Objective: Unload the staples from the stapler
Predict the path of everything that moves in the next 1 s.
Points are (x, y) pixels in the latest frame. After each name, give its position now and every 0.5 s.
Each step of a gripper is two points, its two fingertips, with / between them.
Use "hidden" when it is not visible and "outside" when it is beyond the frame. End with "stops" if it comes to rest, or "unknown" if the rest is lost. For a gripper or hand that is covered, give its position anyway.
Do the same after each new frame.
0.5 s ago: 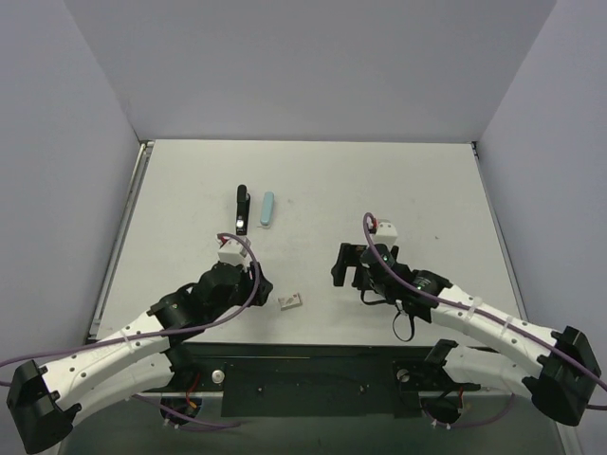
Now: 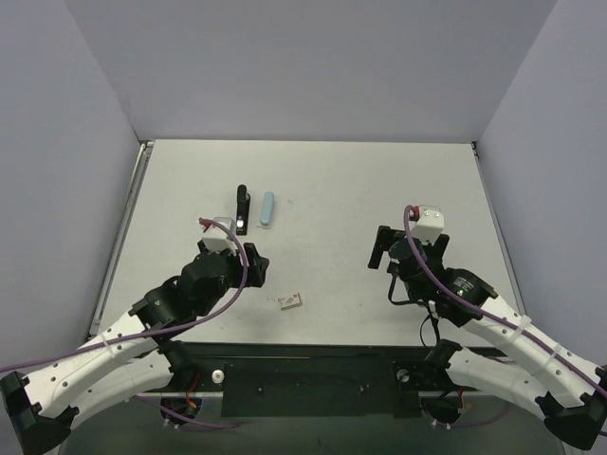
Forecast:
robot's left gripper: (238, 256)/(266, 260) (230, 243)/(261, 247) (229, 233)/(261, 238)
robot's right gripper: (375, 248)/(414, 253) (391, 239)/(432, 246) (395, 231)/(437, 238)

